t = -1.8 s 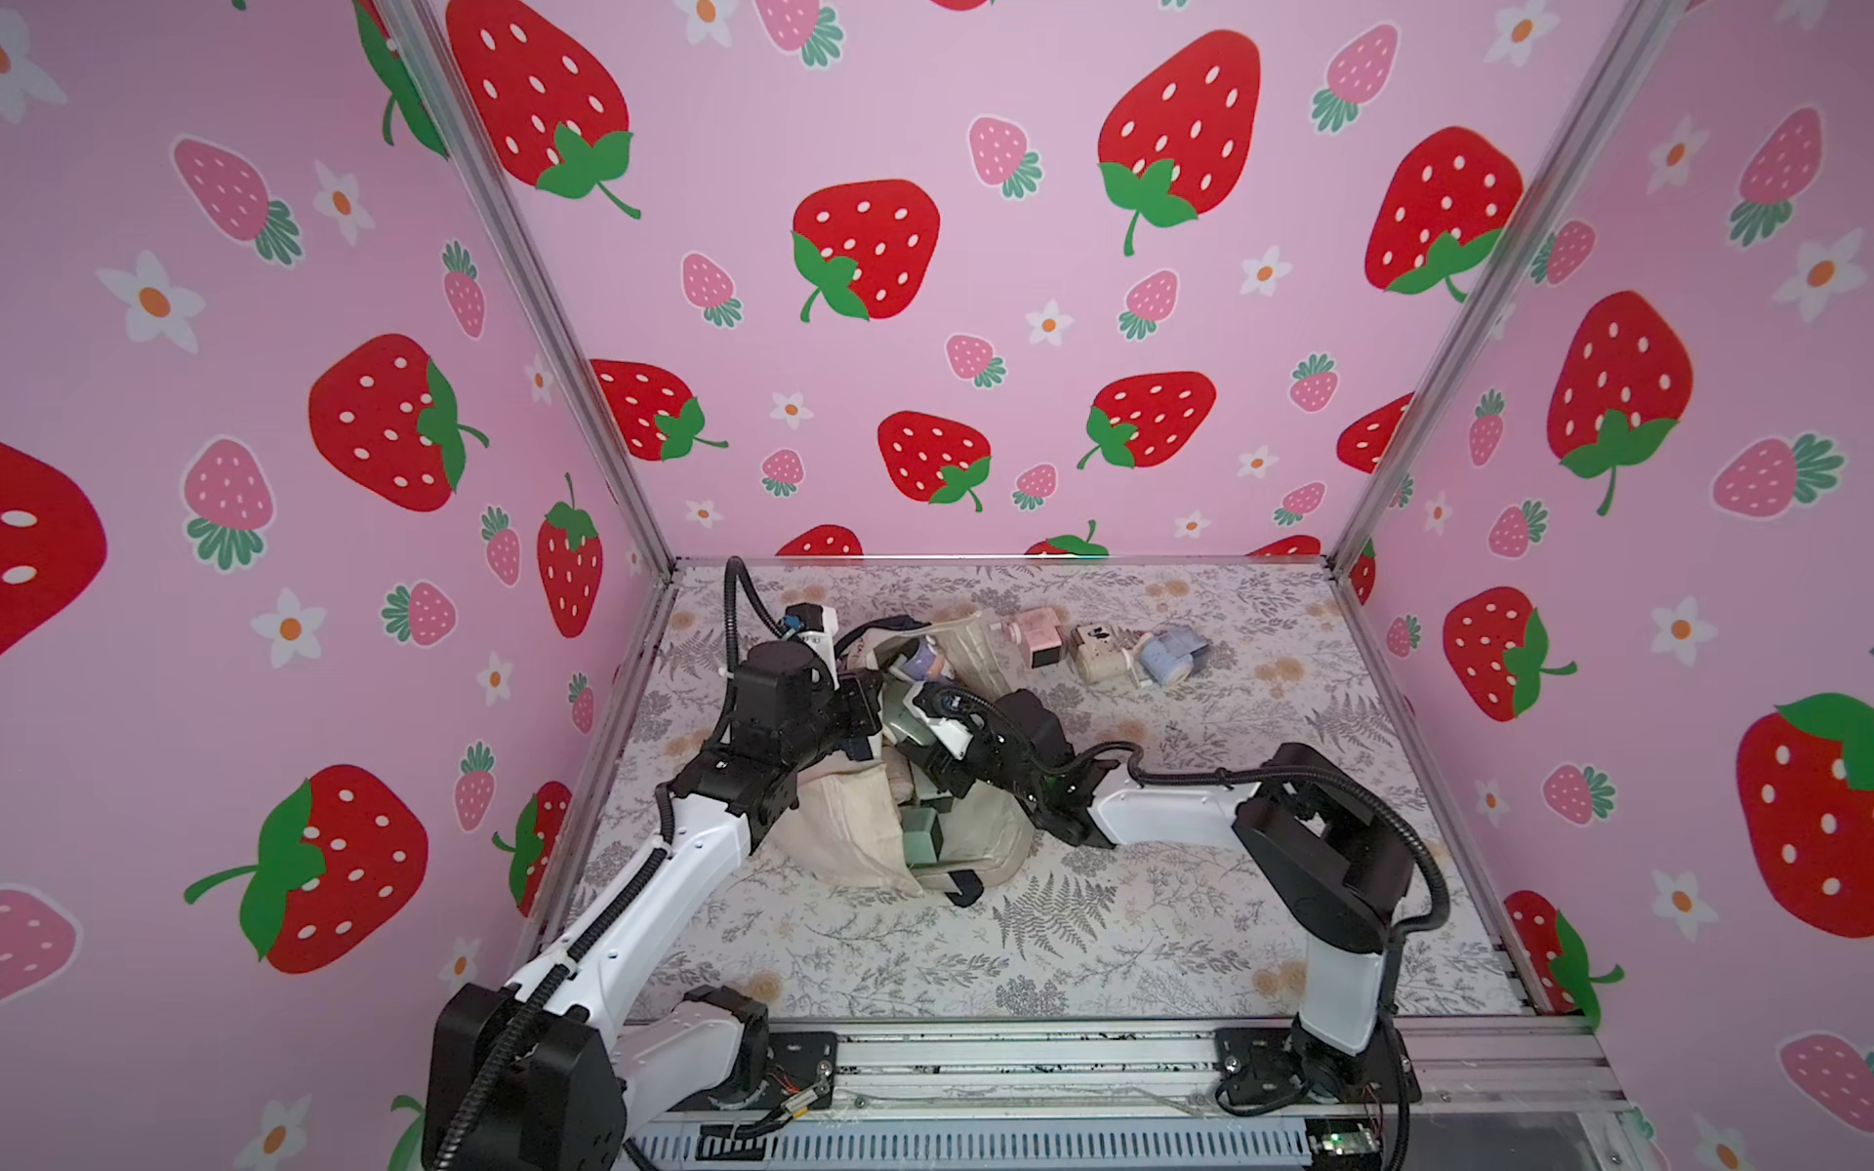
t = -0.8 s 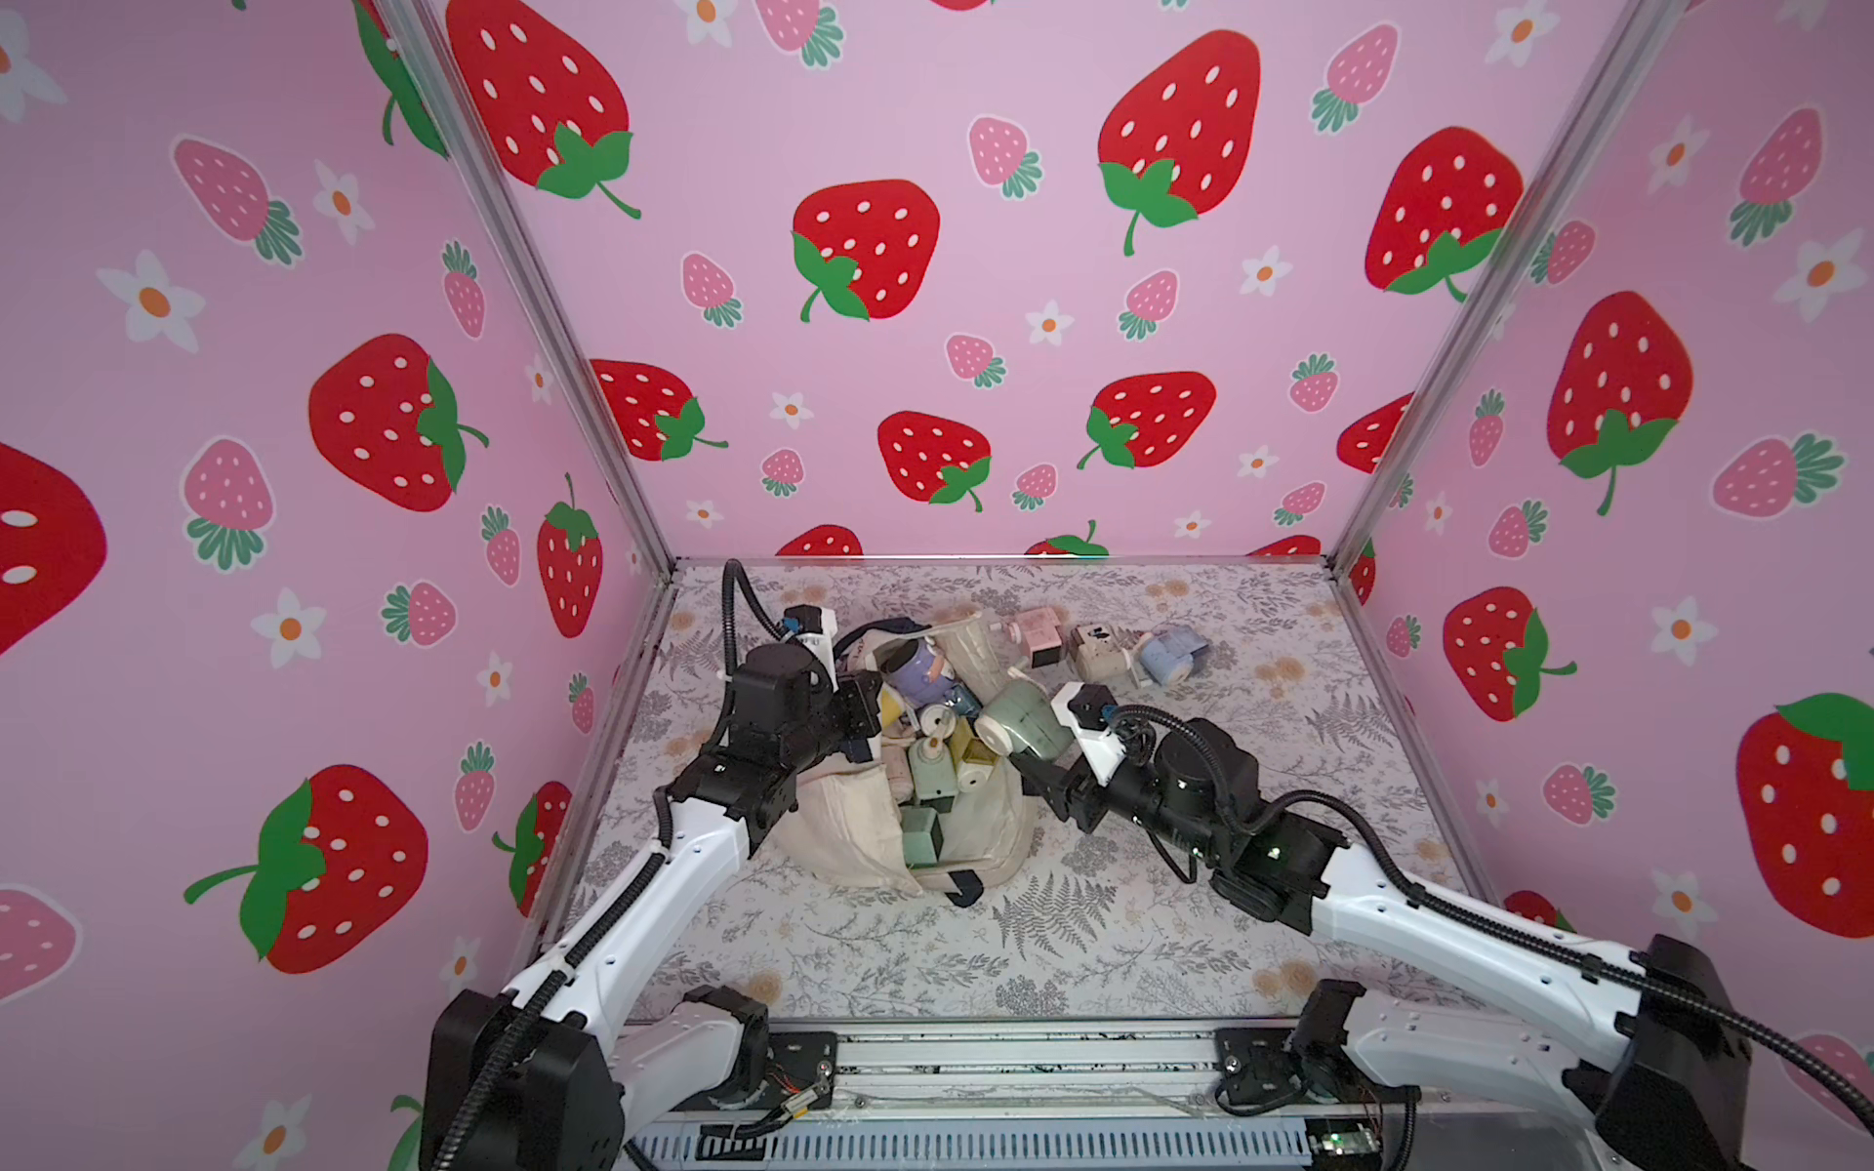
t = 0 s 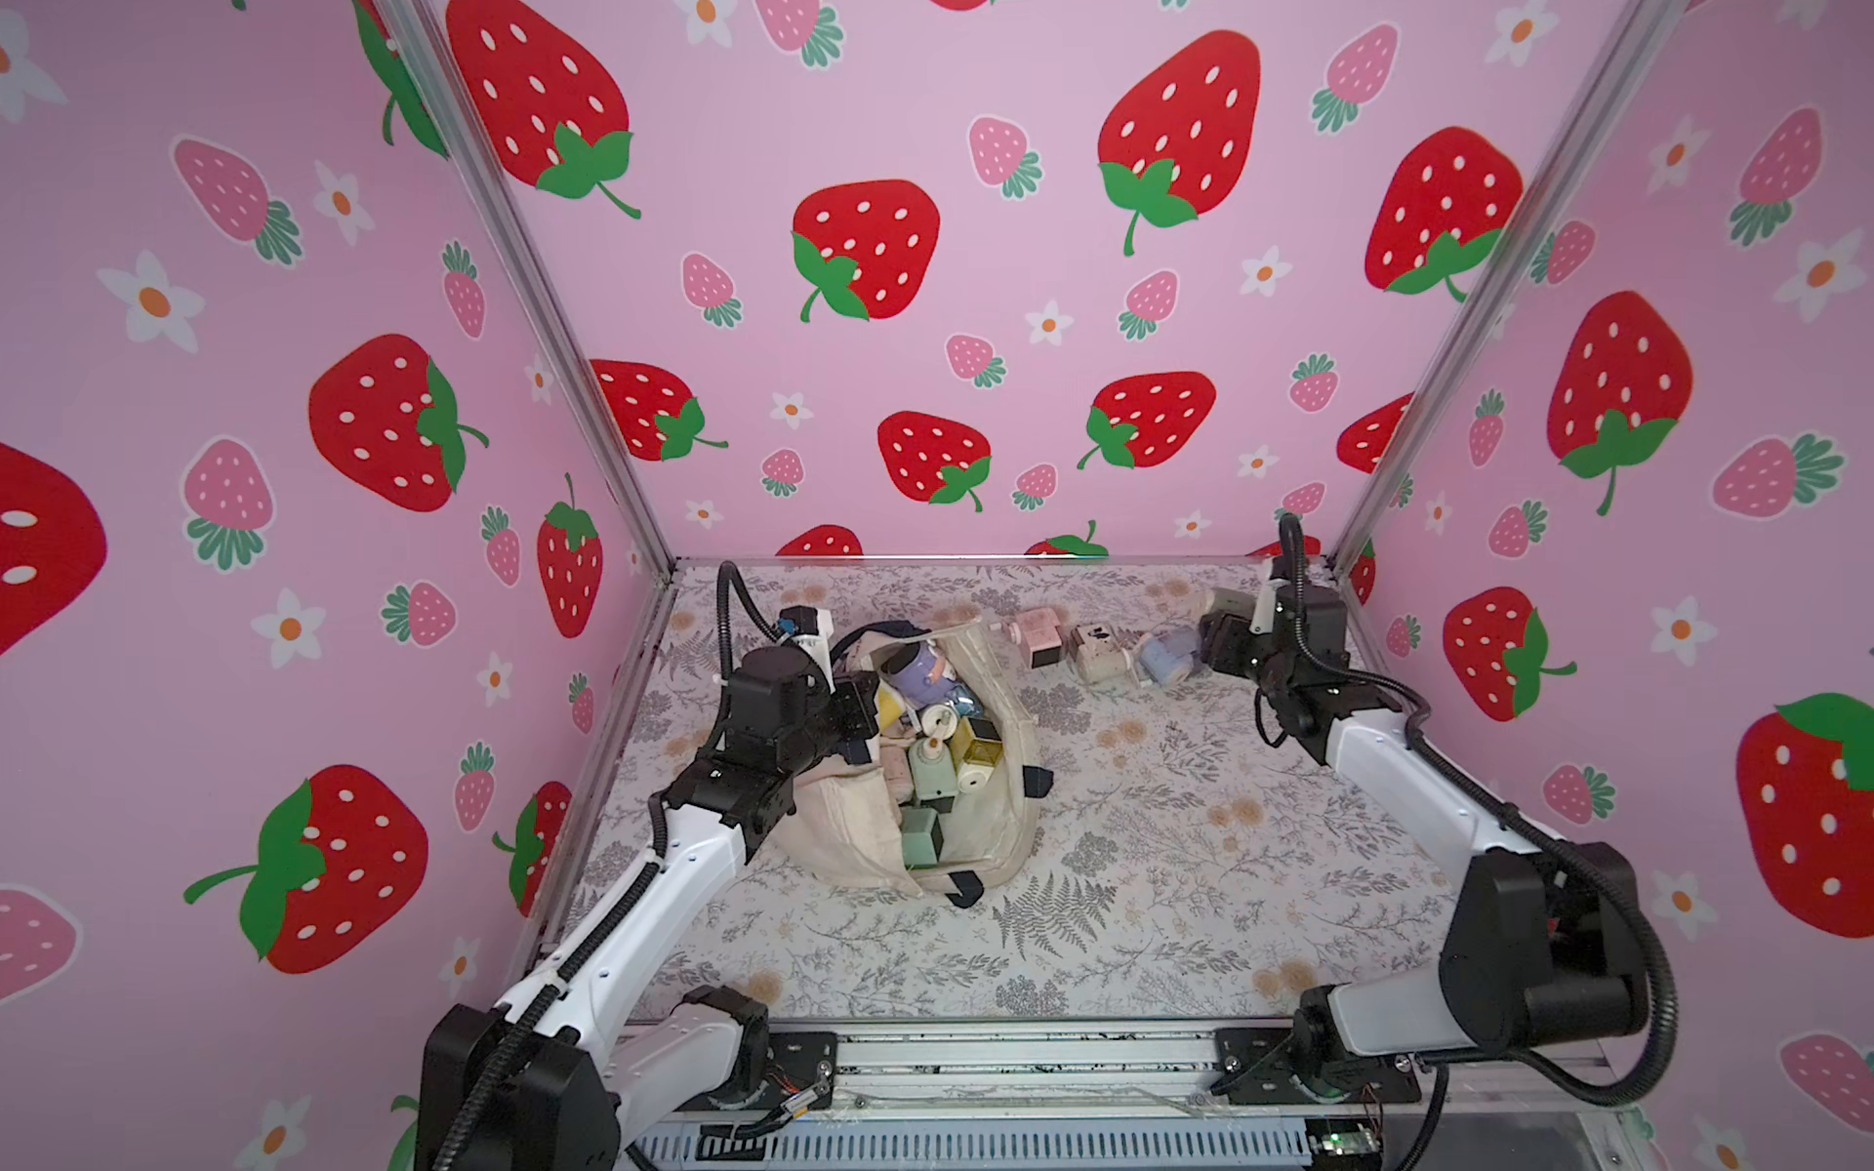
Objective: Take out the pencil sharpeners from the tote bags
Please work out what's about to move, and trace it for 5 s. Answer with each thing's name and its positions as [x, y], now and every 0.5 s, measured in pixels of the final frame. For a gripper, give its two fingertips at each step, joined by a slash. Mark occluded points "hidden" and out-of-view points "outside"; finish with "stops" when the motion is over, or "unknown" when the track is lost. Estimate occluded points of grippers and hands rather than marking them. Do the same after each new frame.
gray-green pencil sharpener: [1233, 618] [1236, 640] [1239, 662] [1232, 659] [1230, 659] hidden [1230, 659] stops
robot's right gripper: [1209, 619]/[1247, 632] [1242, 634]/[1276, 652] [1227, 657]/[1261, 672] [1212, 648]/[1249, 661] [1210, 650]/[1256, 666] [1167, 588]/[1218, 600] [1000, 670]/[1052, 655] [947, 741]/[991, 717] [934, 758]/[979, 736] [944, 737]/[994, 722] [951, 739]/[1005, 729]

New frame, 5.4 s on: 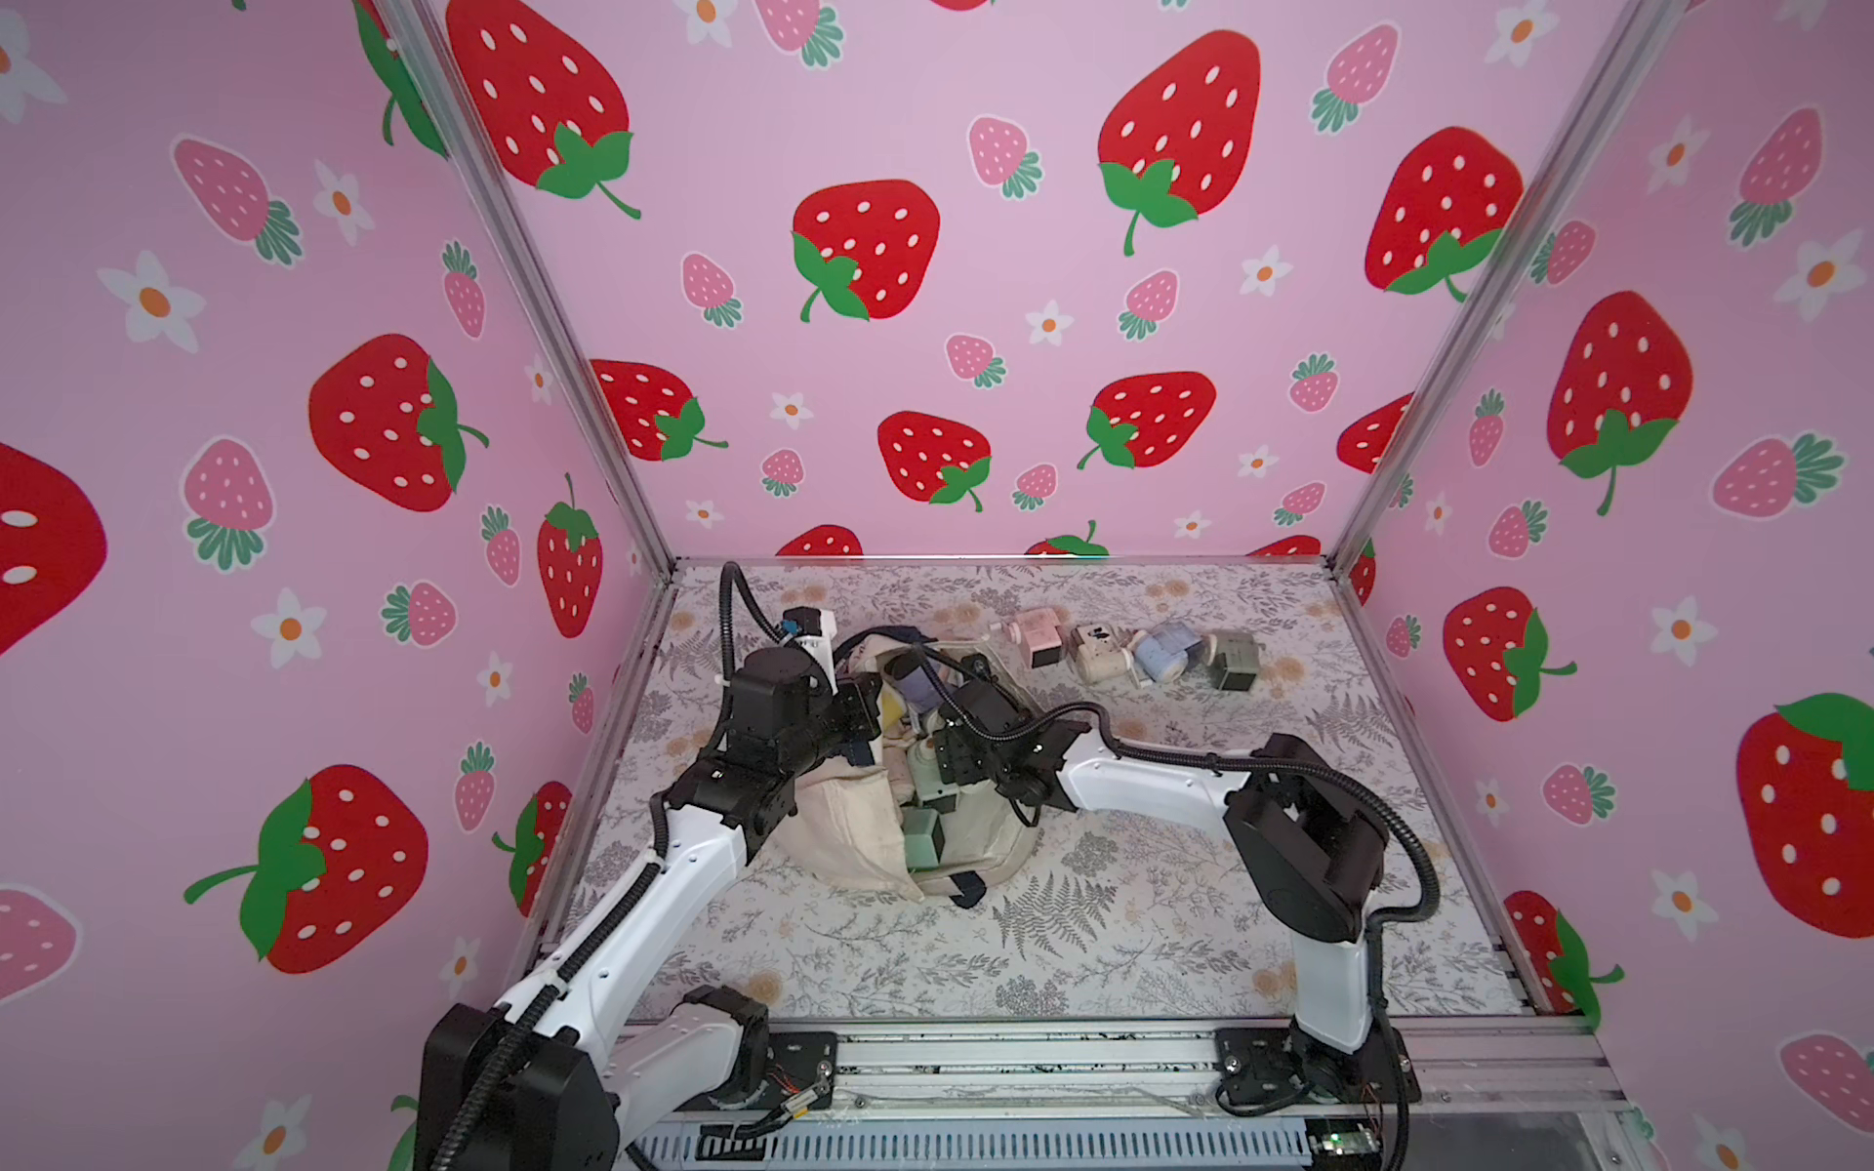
robot's right gripper: [944, 743]/[998, 734] [946, 755]/[1005, 743] [951, 749]/[1015, 739] [951, 751]/[1012, 751] [955, 766]/[1009, 769] [951, 769]/[1000, 769] [948, 771]/[998, 766] [910, 781]/[954, 764] [943, 783]/[997, 761] [943, 794]/[988, 778] [942, 774]/[981, 761]

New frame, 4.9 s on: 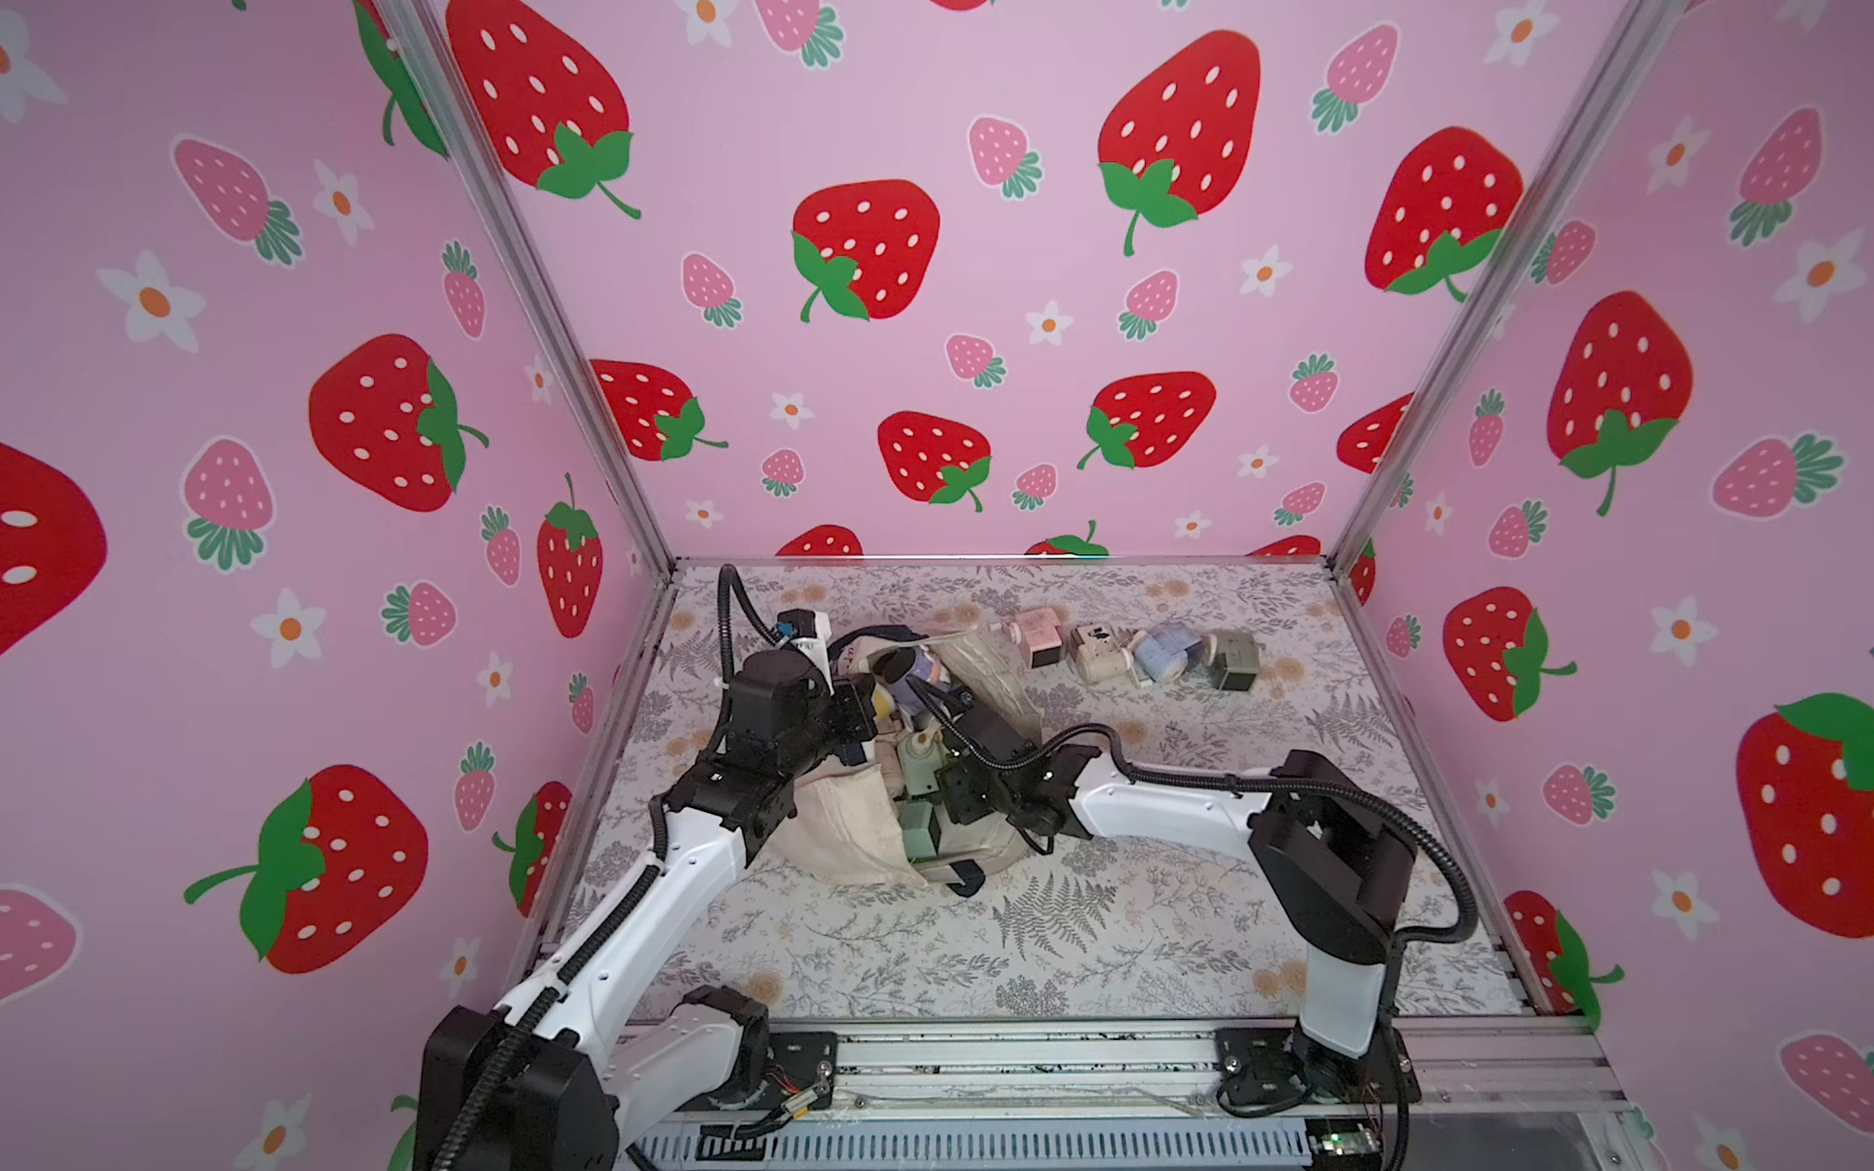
yellow pencil sharpener: hidden [957, 747] [960, 747] [963, 752] [936, 752] [945, 752] [1044, 676] hidden hidden hidden [1277, 663]
robot's right gripper: [943, 778]/[983, 764] [948, 770]/[980, 758] [957, 772]/[988, 757] [960, 779]/[987, 763] [914, 796]/[952, 775] [925, 789]/[952, 773] [1020, 687]/[1050, 676] [1207, 600]/[1235, 613] [1281, 623]/[1303, 643] [1265, 655]/[1287, 675] [1243, 647]/[1272, 677]

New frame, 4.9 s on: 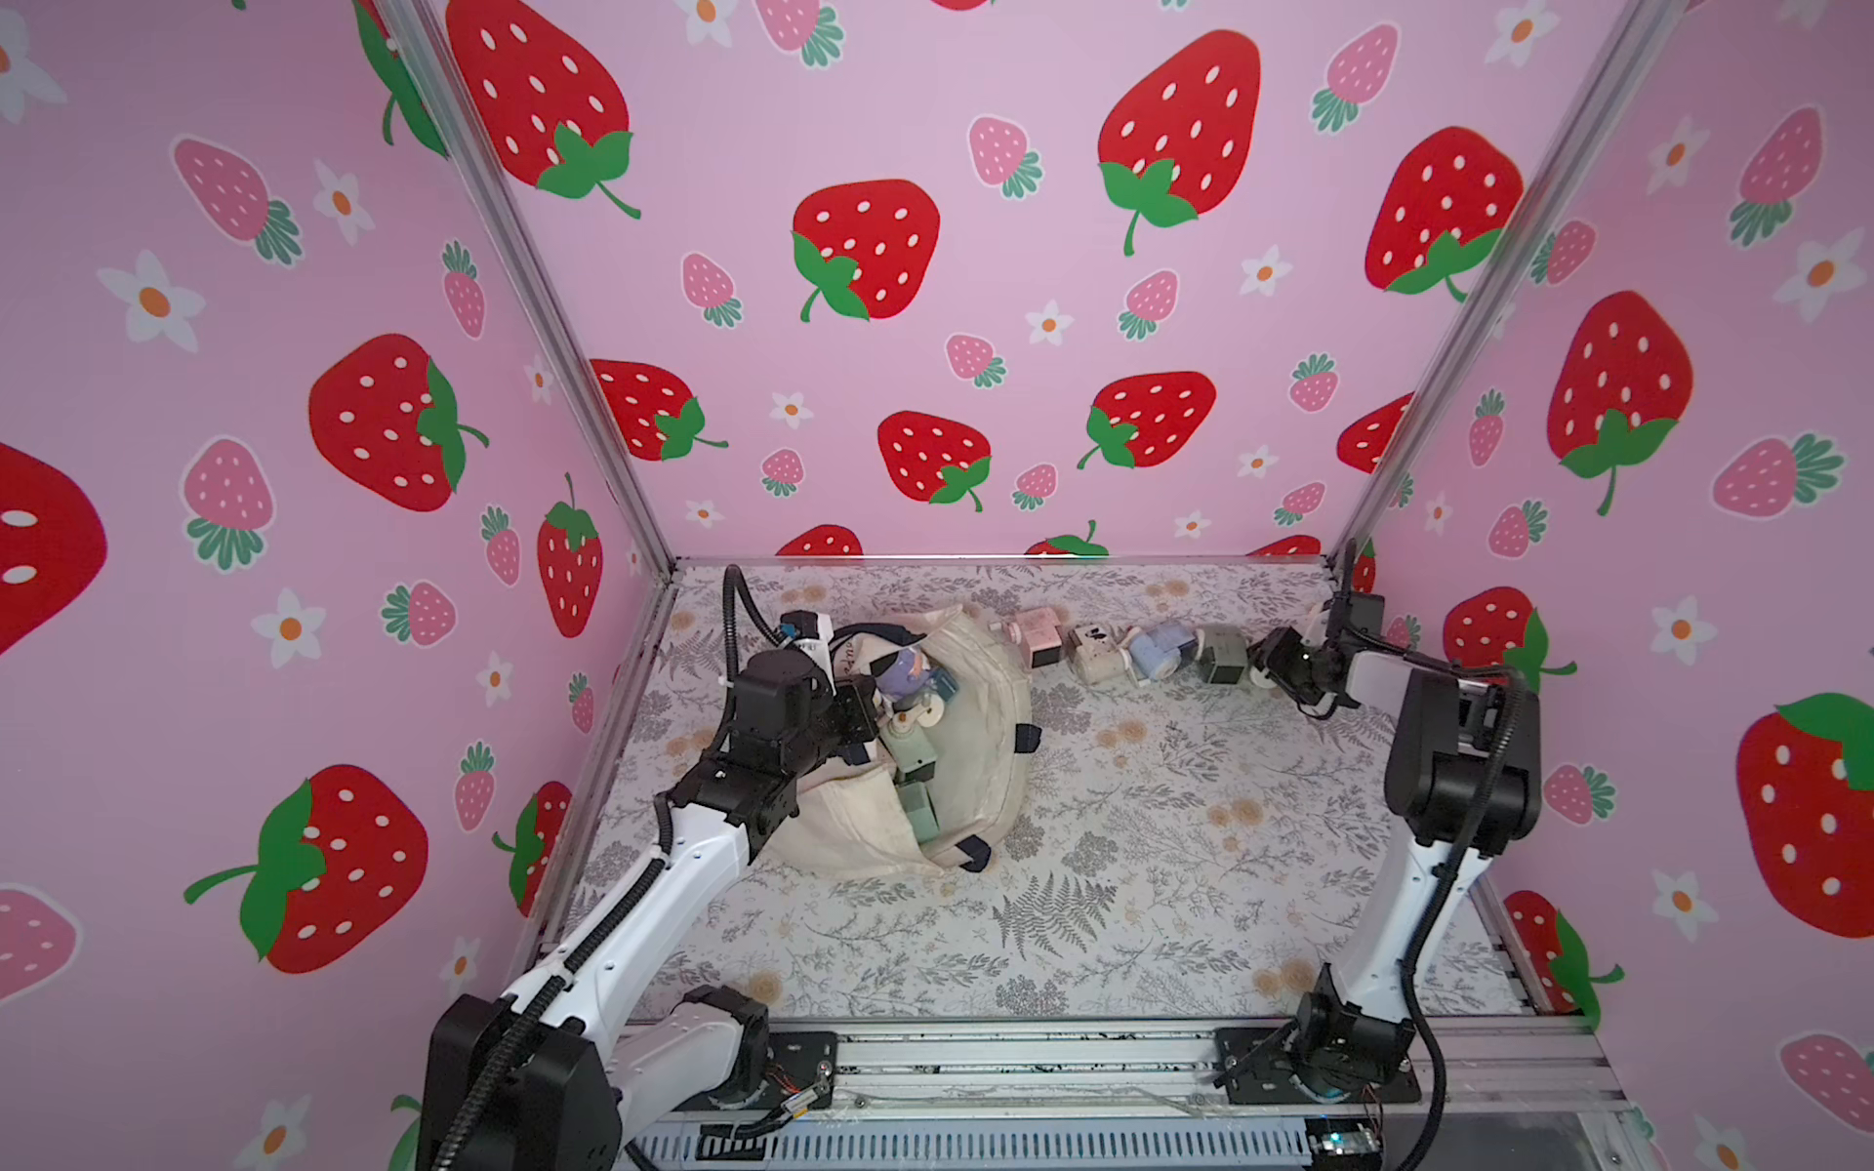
robot's left gripper: [873, 682]/[873, 682] [873, 682]/[873, 682] [874, 682]/[874, 682] [874, 682]/[874, 682] [878, 688]/[878, 688] [876, 687]/[876, 687] [888, 653]/[888, 653] [891, 622]/[891, 622] stops
robot's right gripper: [1249, 651]/[1271, 674] [1254, 652]/[1297, 694] [1307, 661]/[1364, 706] [1123, 628]/[1187, 640] [951, 802]/[991, 779] [862, 889]/[894, 837] [923, 810]/[974, 755] [924, 794]/[968, 746] [853, 829]/[879, 783] [887, 799]/[928, 746] [909, 785]/[956, 746]

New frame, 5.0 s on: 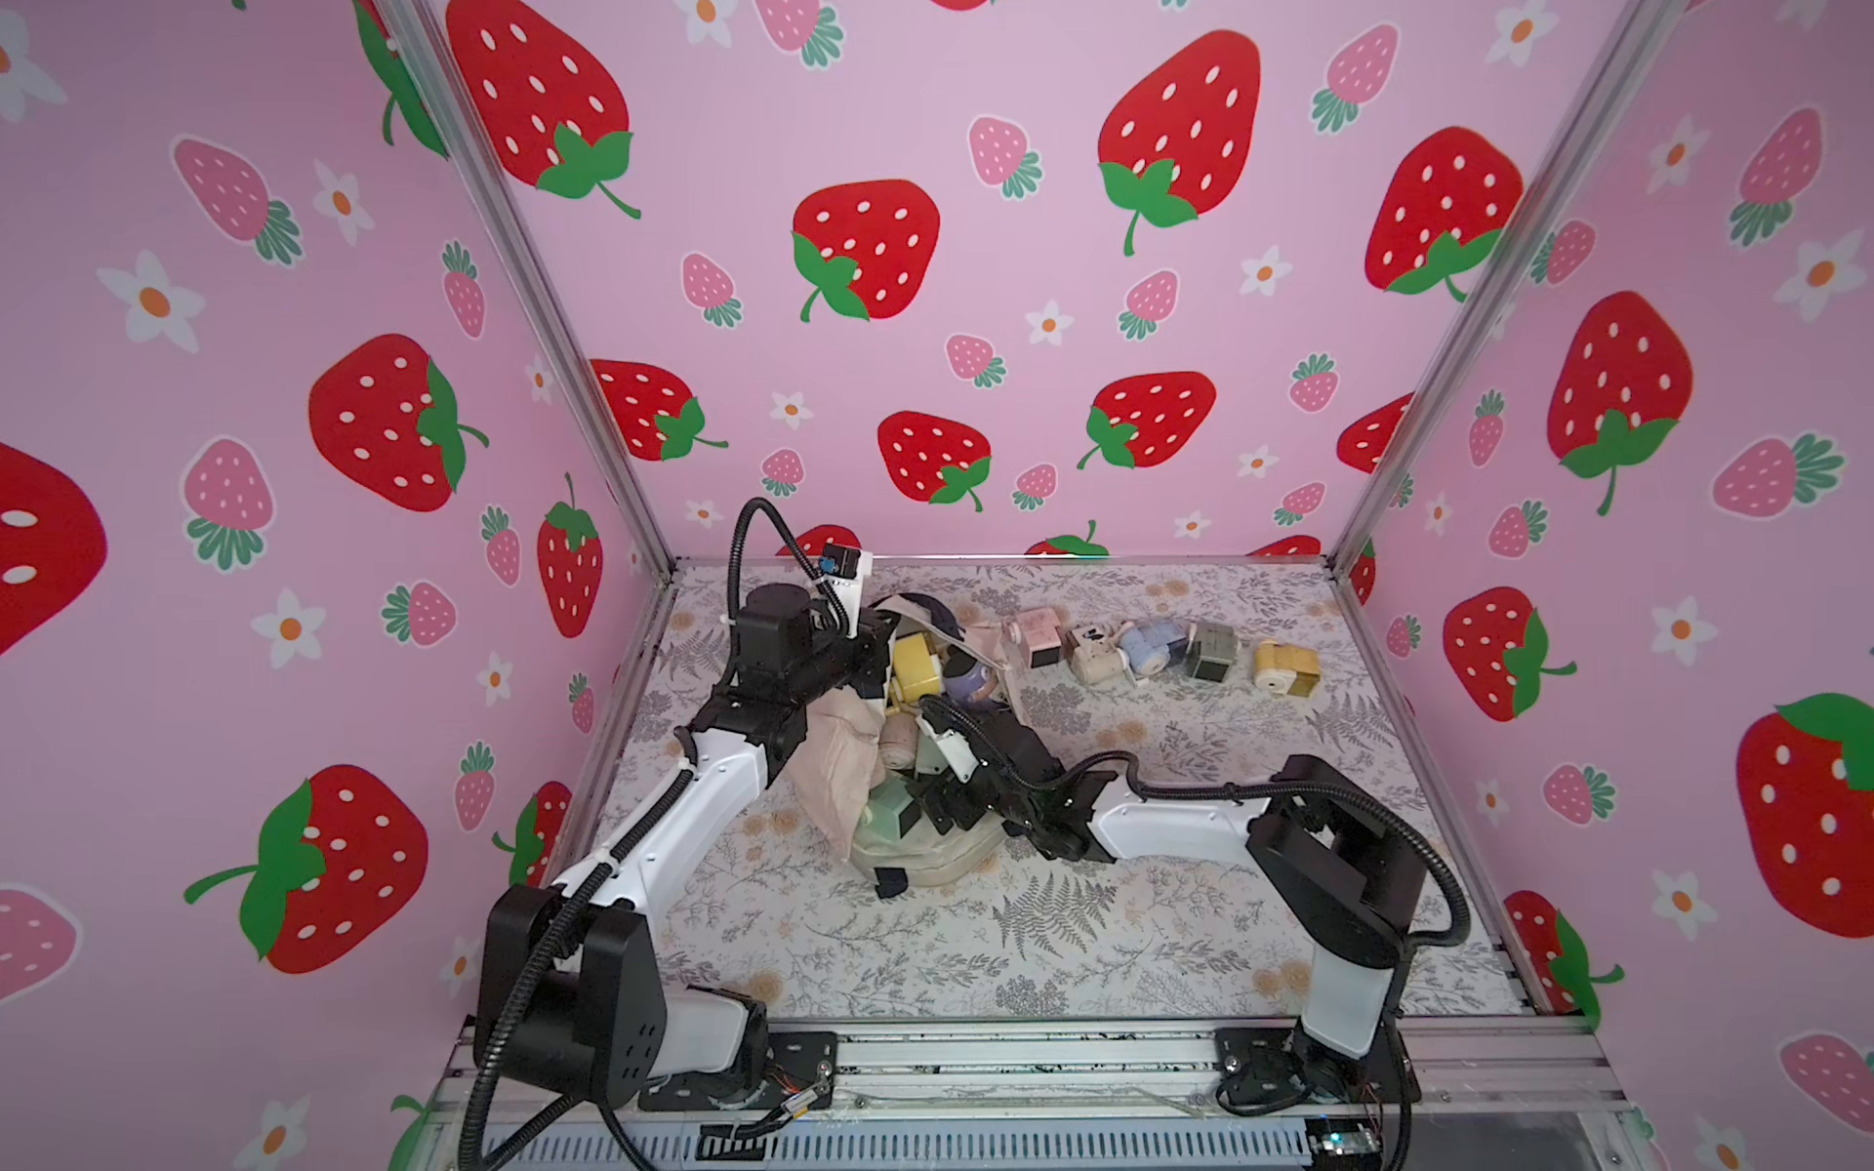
mint green pencil sharpener: [893, 808] [893, 808] [893, 808] [890, 802] [887, 796] [910, 801] [946, 811] [1034, 733] [1206, 668] hidden hidden
robot's right gripper: [909, 785]/[956, 746] [891, 812]/[932, 776] [890, 834]/[935, 799] [867, 825]/[906, 793] [870, 820]/[898, 793] [908, 840]/[929, 802] [943, 843]/[960, 797] [1011, 769]/[1043, 731] [1201, 668]/[1249, 675] [1319, 680]/[1356, 709] [1348, 687]/[1380, 719]

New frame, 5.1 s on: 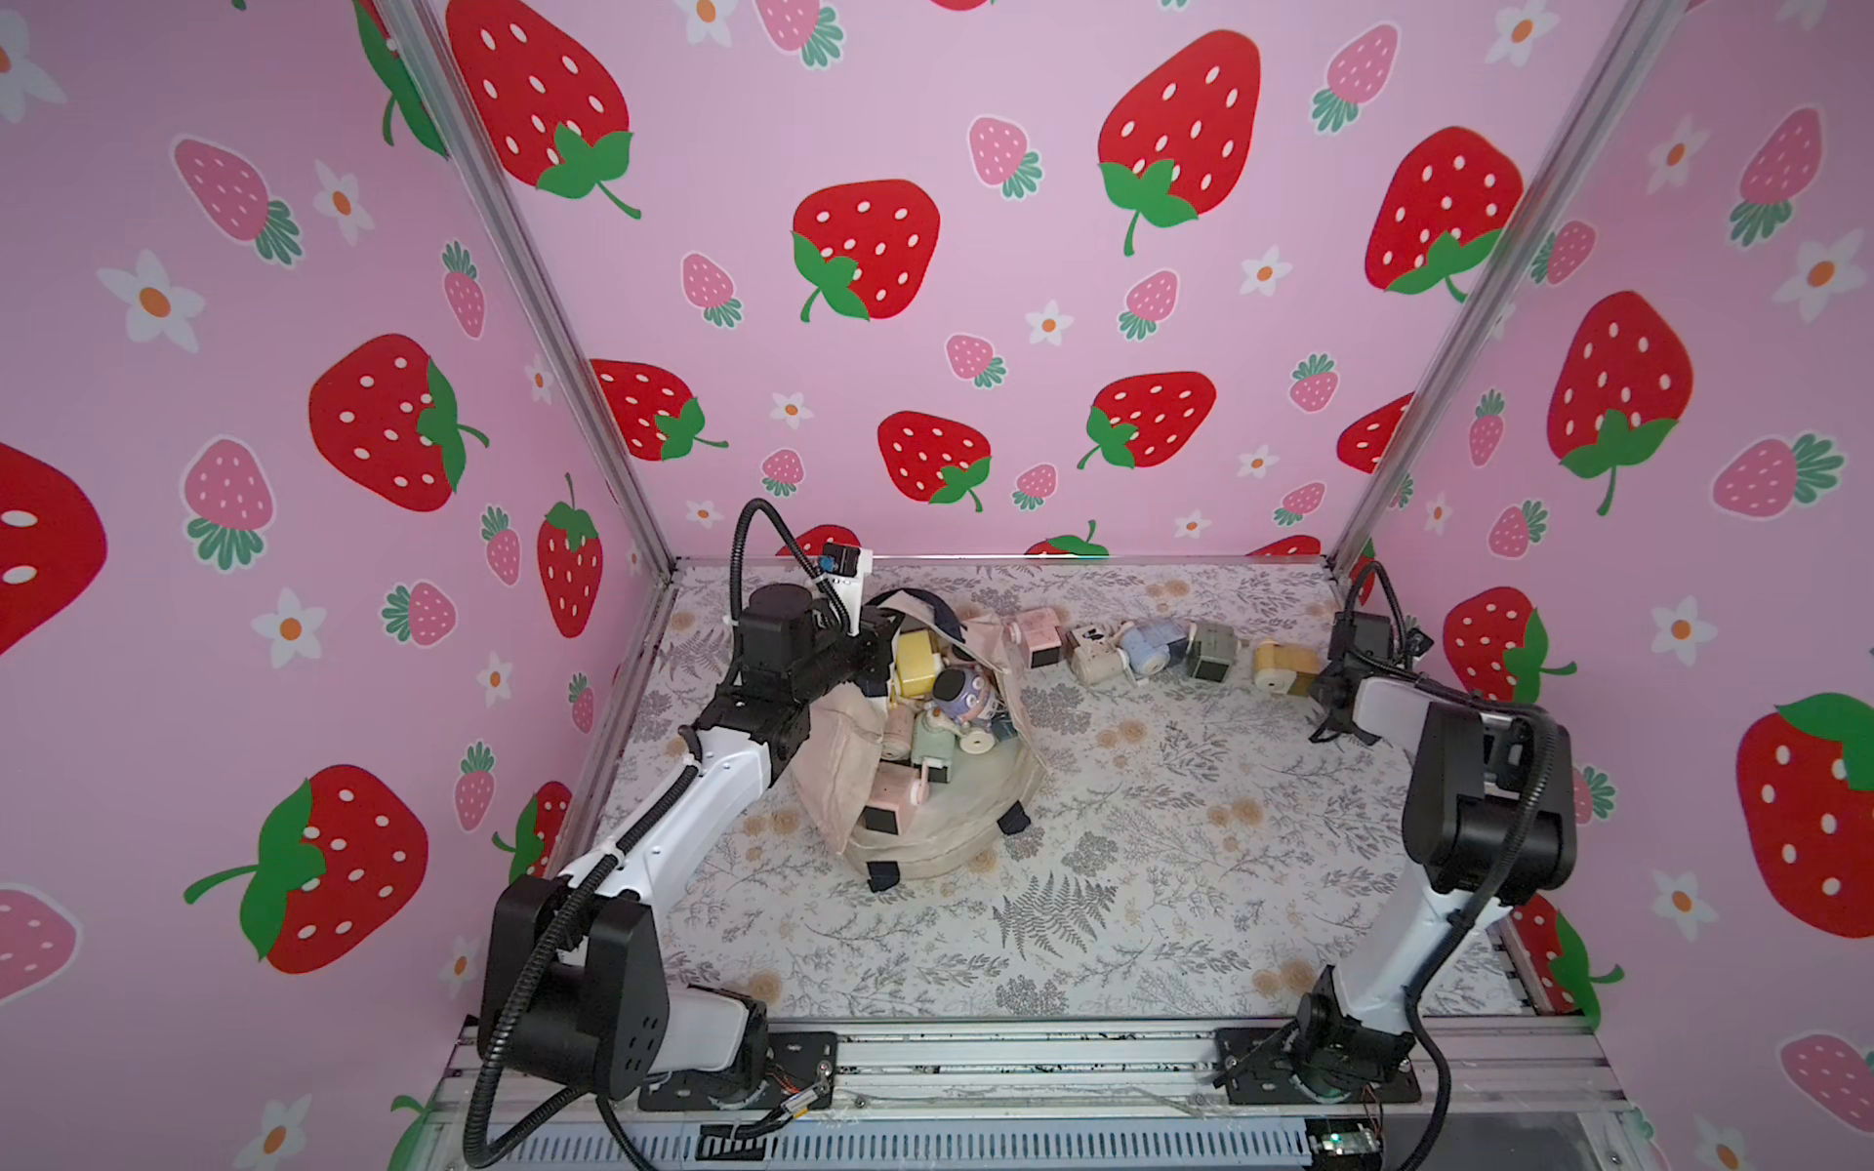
robot's right gripper: [1345, 688]/[1377, 720] [1316, 670]/[1349, 700] [1289, 672]/[1322, 699] [1273, 677]/[1316, 708] [1226, 666]/[1285, 687] [1205, 685]/[1264, 705] [1034, 707]/[1070, 699] [920, 751]/[952, 739] [939, 755]/[983, 736] [926, 778]/[965, 752] [960, 750]/[998, 734]

